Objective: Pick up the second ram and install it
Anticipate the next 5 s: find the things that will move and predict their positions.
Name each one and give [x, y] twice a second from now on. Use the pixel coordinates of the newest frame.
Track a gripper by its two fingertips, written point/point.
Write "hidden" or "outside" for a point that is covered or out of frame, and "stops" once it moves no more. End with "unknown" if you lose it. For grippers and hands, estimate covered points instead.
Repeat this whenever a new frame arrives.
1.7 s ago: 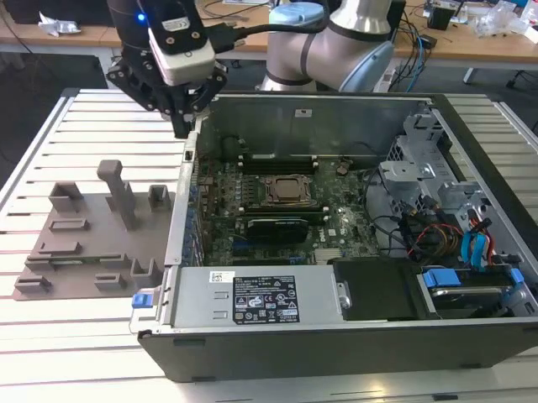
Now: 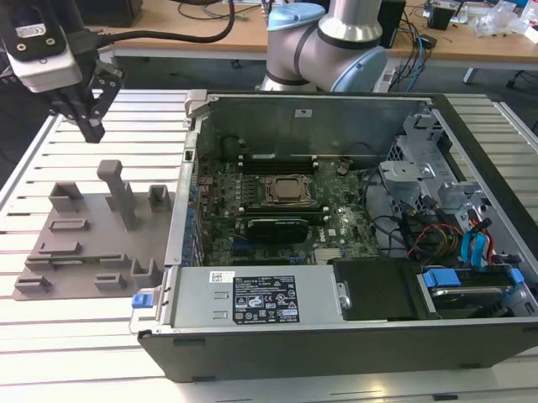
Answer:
black robot gripper: [91, 142]/[97, 140] [73, 145]/[78, 143] [54, 150]/[60, 149] [42, 155]/[48, 153] [34, 157]/[40, 155] [25, 161]/[30, 158] [15, 166]/[21, 163] [14, 172]/[20, 169] [22, 177]/[28, 175] [26, 186]/[32, 184] [28, 189]/[34, 186]

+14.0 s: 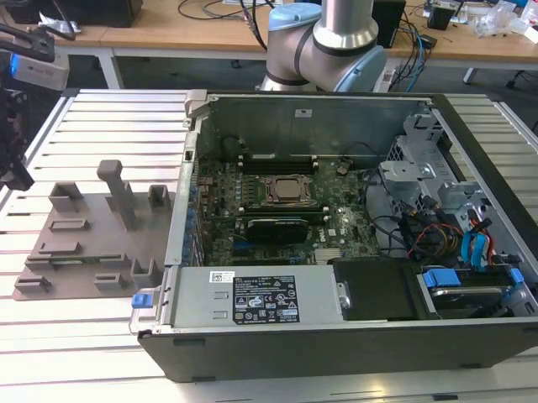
black robot gripper: [24, 190]/[29, 186] [23, 190]/[28, 186] [23, 191]/[27, 186] [23, 191]/[27, 186] [23, 192]/[28, 185] [23, 194]/[29, 184] [25, 197]/[31, 186] [28, 202]/[35, 190] [32, 206]/[38, 194] [35, 211]/[41, 199] [38, 214]/[44, 203]

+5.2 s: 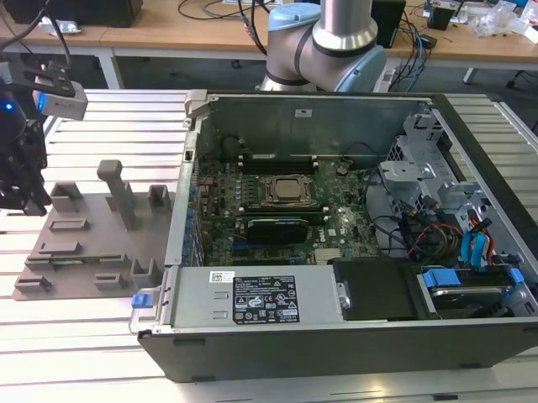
black robot gripper: [39, 215]/[45, 204] [42, 219]/[48, 208] [44, 223]/[50, 211] [46, 226]/[52, 214] [48, 227]/[54, 216] [49, 229]/[55, 218] [51, 232]/[57, 221] [53, 234]/[58, 223] [55, 237]/[60, 226] [57, 239]/[62, 228] [59, 242]/[64, 231]

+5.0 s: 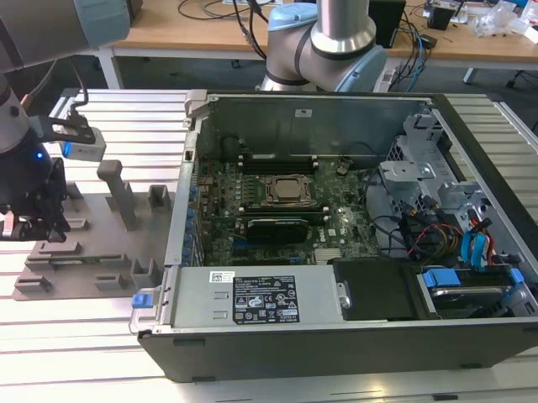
black robot gripper: [59, 242]/[64, 231] [61, 244]/[66, 233] [65, 247]/[70, 236] [70, 251]/[75, 240] [72, 257]/[77, 246] [76, 264]/[81, 253] [80, 265]/[84, 254] [80, 265]/[84, 255] [78, 263]/[81, 257] stops

